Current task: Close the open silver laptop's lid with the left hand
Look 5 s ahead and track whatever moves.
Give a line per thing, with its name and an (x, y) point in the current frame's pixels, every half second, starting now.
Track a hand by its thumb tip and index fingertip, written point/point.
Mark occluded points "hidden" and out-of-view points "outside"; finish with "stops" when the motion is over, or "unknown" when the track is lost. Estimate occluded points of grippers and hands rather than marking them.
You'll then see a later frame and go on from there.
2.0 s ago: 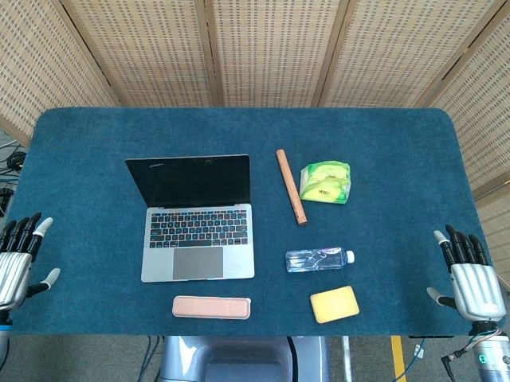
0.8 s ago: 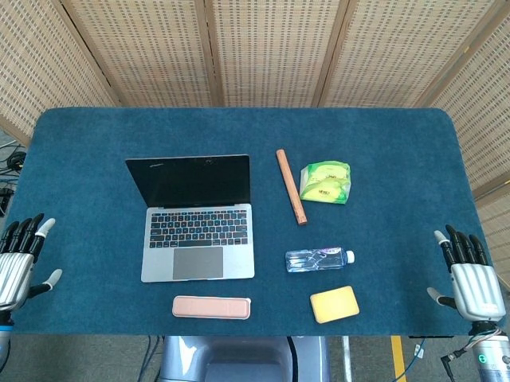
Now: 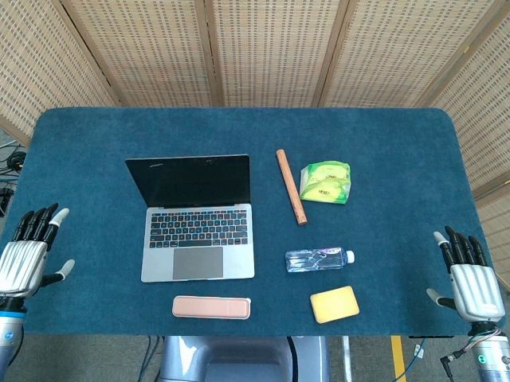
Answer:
left robot hand: (73, 261)/(67, 209) (108, 237)/(112, 185) (135, 208)/(143, 162) (159, 197)/(168, 150) (172, 183)/(186, 150) (175, 177)/(188, 146) (174, 179)/(187, 150) (173, 179)/(186, 155) (172, 179)/(186, 158) (174, 181)/(189, 162) (175, 189)/(191, 171)

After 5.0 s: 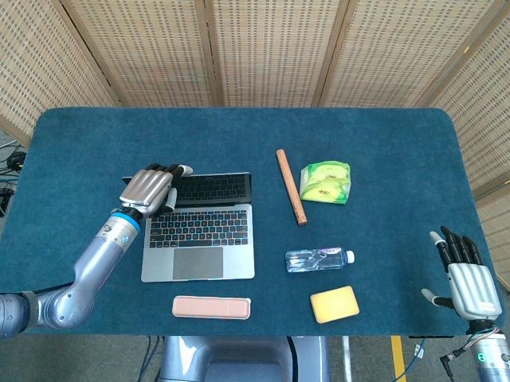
silver laptop: (196, 227) (196, 237) (197, 243) stops
left robot hand: (175, 189)/(191, 171) (176, 202)/(192, 195) (181, 220)/(197, 216) (185, 242)/(200, 240) (188, 256)/(202, 254) (190, 267)/(202, 266) (189, 270)/(201, 268) (189, 271)/(201, 264) (167, 269)/(179, 234) (130, 255)/(133, 210) (103, 256)/(99, 212)

